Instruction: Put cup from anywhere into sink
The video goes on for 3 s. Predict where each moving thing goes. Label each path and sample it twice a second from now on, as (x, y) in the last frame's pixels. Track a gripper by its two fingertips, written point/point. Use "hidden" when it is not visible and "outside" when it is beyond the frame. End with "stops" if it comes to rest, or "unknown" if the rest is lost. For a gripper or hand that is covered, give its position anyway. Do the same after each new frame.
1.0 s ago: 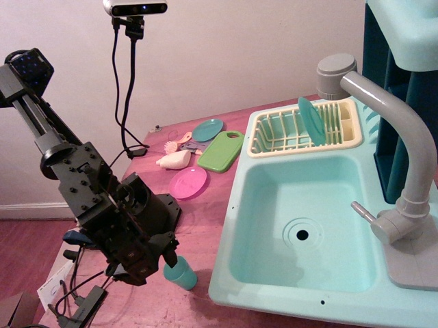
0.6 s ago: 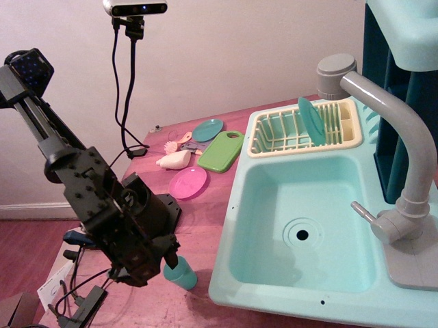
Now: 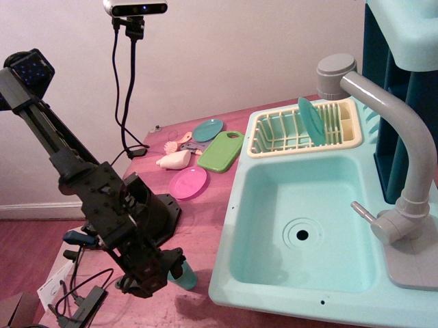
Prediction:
teal plastic cup: (180, 273) (178, 273) (175, 273) (160, 240) (170, 201) (243, 196) (280, 223)
black robot gripper: (178, 277)/(149, 295) (177, 274)/(156, 288) (175, 271)/(163, 281) (159, 235)/(146, 247) (169, 193)/(155, 208) (244, 188)/(227, 203) (285, 214)/(267, 231)

